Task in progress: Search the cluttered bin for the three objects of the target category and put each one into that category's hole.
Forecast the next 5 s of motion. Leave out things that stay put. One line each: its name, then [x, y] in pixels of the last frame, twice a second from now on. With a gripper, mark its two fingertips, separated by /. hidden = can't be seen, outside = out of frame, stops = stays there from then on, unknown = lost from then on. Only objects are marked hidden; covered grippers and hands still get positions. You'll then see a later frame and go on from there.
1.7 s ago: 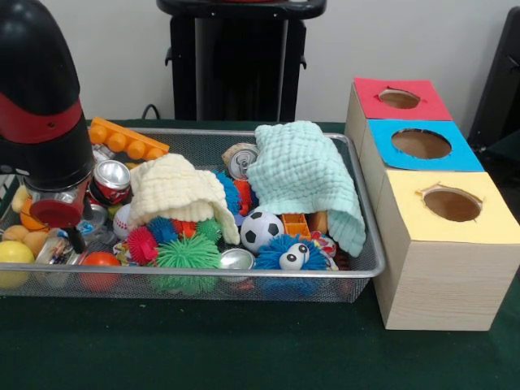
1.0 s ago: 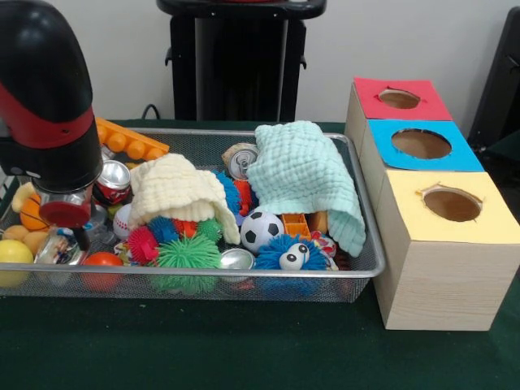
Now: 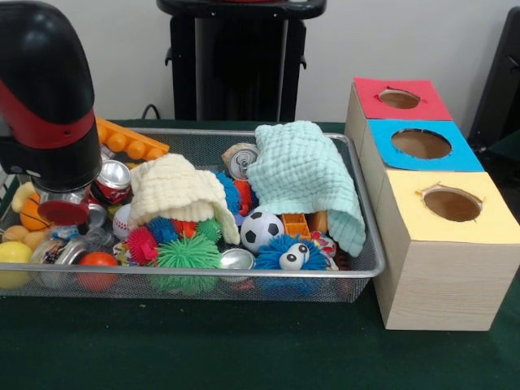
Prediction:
gripper: [89, 231]/[89, 231] [85, 226]/[85, 226] [37, 183]/[37, 183] [6, 159]/[6, 159] [28, 173]/[28, 173] [63, 196]/[63, 196] [85, 212]/[85, 212] [91, 207]/[86, 230] [90, 207]/[86, 230] [75, 198]/[70, 221] [51, 184]/[43, 206]

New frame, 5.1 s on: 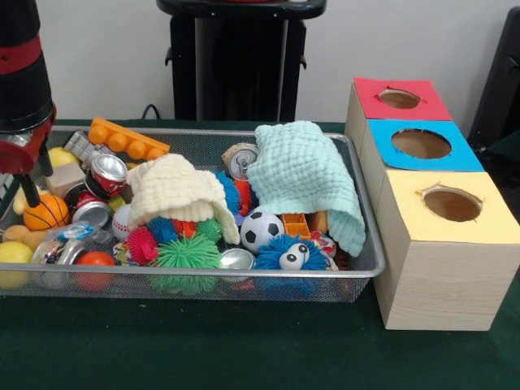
gripper: [49, 183]/[41, 205] [57, 187]/[50, 210] [83, 212]/[77, 234] [85, 215]/[80, 237] [86, 216]/[80, 238] [90, 218]/[85, 240] [86, 225]/[82, 247] [83, 229]/[80, 252] [85, 228]/[82, 251] [87, 216]/[85, 239] [85, 199]/[84, 221]

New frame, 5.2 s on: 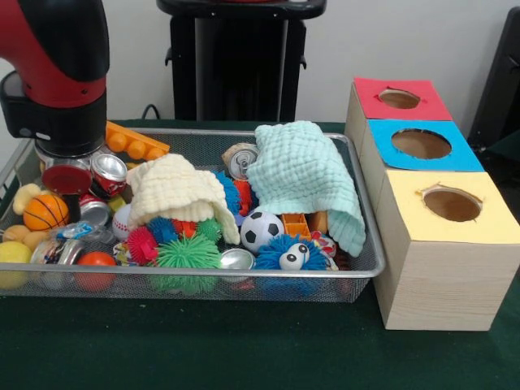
gripper: [83, 198]/[82, 220] [83, 197]/[82, 220] [88, 191]/[86, 213] [80, 192]/[77, 213] [85, 204]/[82, 224] [94, 210]/[91, 231] [101, 217]/[99, 238] [103, 222]/[102, 243] stops

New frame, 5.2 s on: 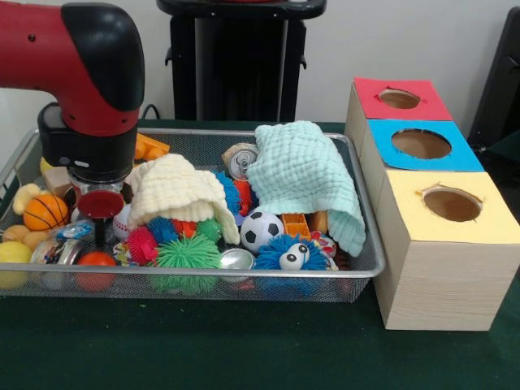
crushed clear plastic bottle with blue label: [82, 234] [80, 231] [73, 227] [68, 227] [51, 223] [46, 221] [45, 221] [45, 221] [46, 222] [49, 224] [50, 224]
small orange basketball: [45, 213] [45, 213] [48, 209] [46, 207] [43, 203] stops
yellow plush duck: [30, 200] [30, 198] [32, 190] [32, 187] [35, 179] stops
gripper: [103, 222]/[105, 243] [100, 222]/[103, 243] [99, 229]/[99, 235] [98, 230]/[98, 234] [80, 224]/[80, 224] [69, 219]/[69, 219] [72, 214]/[72, 227] [72, 212]/[72, 233] [73, 218]/[73, 239] [75, 226]/[75, 246] [72, 230]/[74, 252]

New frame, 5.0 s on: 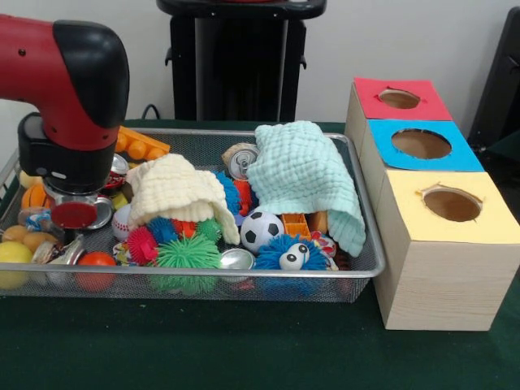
crushed clear plastic bottle with blue label: [50, 224] [48, 224] [44, 221] [11, 172] [8, 143] [74, 117] [139, 74] [208, 44] [267, 50] [306, 53] [348, 56]
gripper: [72, 230]/[74, 252] [71, 237]/[71, 244] [69, 235]/[69, 242] [41, 189]/[39, 195] [22, 149]/[19, 154] [87, 123]/[84, 127] [147, 77]/[146, 81] [225, 27]/[226, 29] [295, 36]/[298, 37] [330, 37]/[334, 38] [369, 41]/[374, 41]

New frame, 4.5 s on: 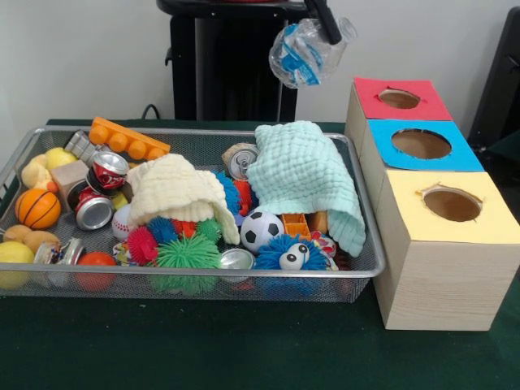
crushed clear plastic bottle with blue label: [309, 53] [352, 56] [378, 60] [389, 71] [384, 91] [382, 102] [403, 103] [419, 104] [419, 112] stops
gripper: [337, 38]/[341, 38] [381, 41]/[386, 41] [407, 44]/[412, 43] [414, 57]/[419, 56] [406, 77]/[411, 77] [403, 87]/[407, 87] [426, 86]/[431, 85] [445, 84]/[450, 83] [442, 96]/[447, 95] [439, 96]/[443, 97] [438, 93]/[443, 93]

